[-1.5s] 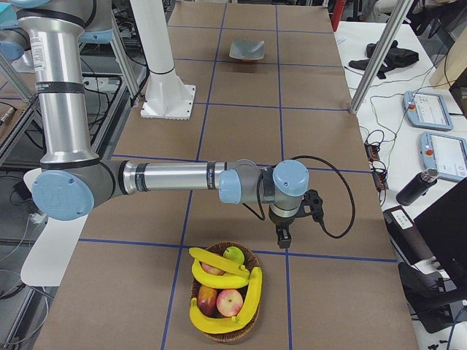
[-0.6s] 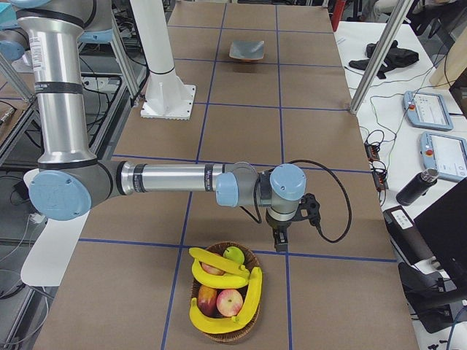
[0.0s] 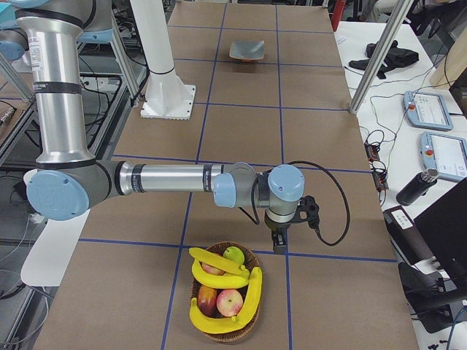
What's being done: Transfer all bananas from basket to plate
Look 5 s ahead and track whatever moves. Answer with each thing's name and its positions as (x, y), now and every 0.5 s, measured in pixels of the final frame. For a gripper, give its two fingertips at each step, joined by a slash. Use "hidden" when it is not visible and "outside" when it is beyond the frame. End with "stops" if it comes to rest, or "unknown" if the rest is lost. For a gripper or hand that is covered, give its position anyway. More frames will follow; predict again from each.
yellow banana: (218, 262) (218, 262) (218, 262) (218, 262) (218, 262) (218, 262) (218, 262) (218, 262) (218, 262) (220, 260) (239, 238)
robot's right gripper: (273, 222)/(277, 248) (262, 226)/(262, 252) (248, 240)/(240, 265) (242, 246)/(231, 270) (226, 237)/(216, 261) (217, 235)/(207, 258) (211, 239)/(201, 262) (209, 243)/(199, 264) (207, 247)/(199, 264) (206, 249)/(201, 260) (219, 233)/(215, 243)

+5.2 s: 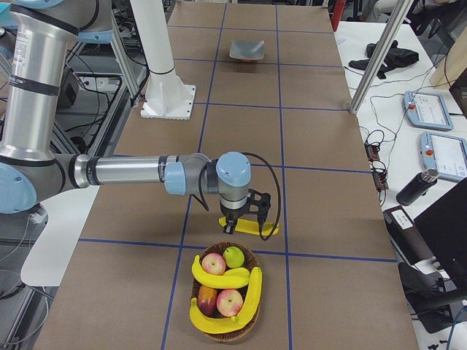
yellow banana: (249, 227) (277, 165) (289, 118) (273, 98) (261, 84) (256, 79) (254, 78) stops
robot's left gripper: outside outside (293, 13)/(295, 17) (290, 34)/(294, 32) (280, 53)/(284, 46) (267, 67)/(270, 59) (261, 75)/(264, 67) (257, 80)/(260, 73) (255, 84)/(257, 78) (254, 85)/(255, 81) (253, 85)/(255, 81)
robot's right gripper: (234, 220)/(232, 231) (279, 160)/(279, 168) (269, 114)/(270, 122) (253, 92)/(254, 99) (247, 81)/(247, 88) (242, 77)/(243, 85) (239, 76)/(240, 84) (238, 76)/(239, 83) (238, 76)/(239, 83) (238, 75)/(239, 84) (239, 69)/(240, 86)

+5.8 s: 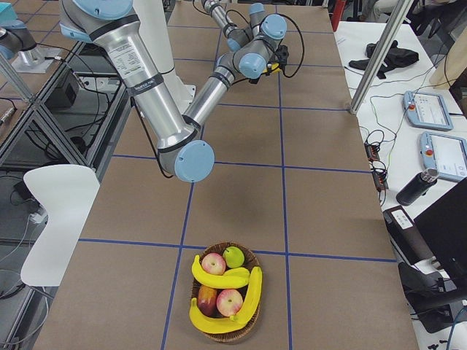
yellow banana: (262, 70) (264, 54) (263, 45) (254, 49) (247, 52) stops
robot's left gripper: (267, 76)/(269, 73) (271, 57)/(273, 56) (260, 44)/(261, 43) (252, 43)/(253, 43) (249, 45)/(250, 46) (253, 38)/(255, 38) (272, 22)/(275, 21) (287, 2)/(289, 4) outside/(290, 2) (289, 0)/(288, 5) (286, 3)/(285, 8)
robot's right gripper: (252, 62)/(251, 81) (265, 77)/(264, 95) (269, 93)/(269, 110) (270, 99)/(269, 116) (270, 100)/(269, 118) (274, 105)/(274, 122) (286, 146)/(289, 163) (279, 194)/(285, 214) (268, 234)/(275, 257) (252, 251)/(258, 277) (246, 256)/(250, 282)

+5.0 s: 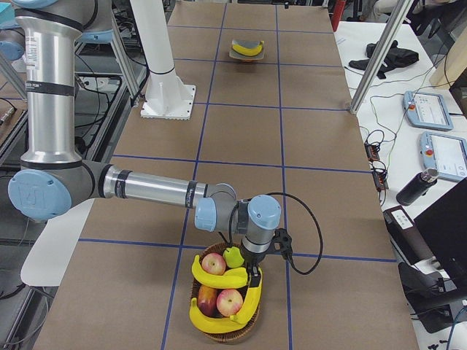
robot's right gripper: (246, 256)/(250, 282) (242, 258)/(246, 285) (232, 255)/(234, 282) (223, 256)/(221, 283) (226, 262)/(220, 288) (226, 266)/(218, 291) (225, 267)/(217, 292) (224, 265)/(216, 291) (222, 266)/(214, 292) (222, 272)/(214, 298) (222, 274)/(214, 297)

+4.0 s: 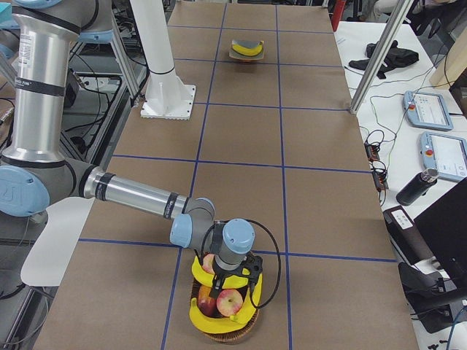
curved yellow banana: (217, 280) (217, 281) (217, 281) (217, 281) (217, 281) (218, 281) (220, 275) (223, 259) (242, 222) (274, 172) (277, 134)
robot's left gripper: outside/(280, 3) outside/(280, 3) outside/(280, 3) outside/(280, 3) outside/(280, 3) outside/(280, 3) outside/(280, 3) outside/(280, 4) outside/(280, 4) outside/(286, 3) (291, 8)/(291, 12)
robot's right gripper: (222, 266)/(214, 292) (222, 272)/(214, 298) (222, 274)/(214, 297) (221, 276)/(215, 295) (220, 276)/(215, 294) (220, 279)/(217, 290) (225, 273)/(222, 284) (224, 259)/(222, 270) (250, 230)/(249, 241) (286, 170)/(286, 180) (285, 126)/(285, 134)

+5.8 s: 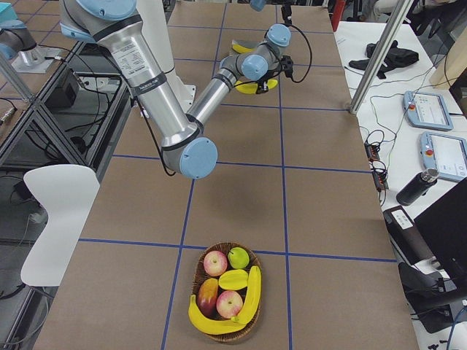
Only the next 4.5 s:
curved yellow banana: (255, 87) (249, 81) (244, 76) (240, 72) stops
robot's left gripper: (286, 28)/(289, 26) (281, 38)/(282, 34) (272, 50)/(275, 43) (265, 58)/(269, 48) (258, 65)/(263, 55) (252, 71)/(258, 61) (249, 74)/(254, 65) (249, 74)/(253, 66) stops
robot's right gripper: (255, 85)/(256, 92) (244, 72)/(246, 79) stops

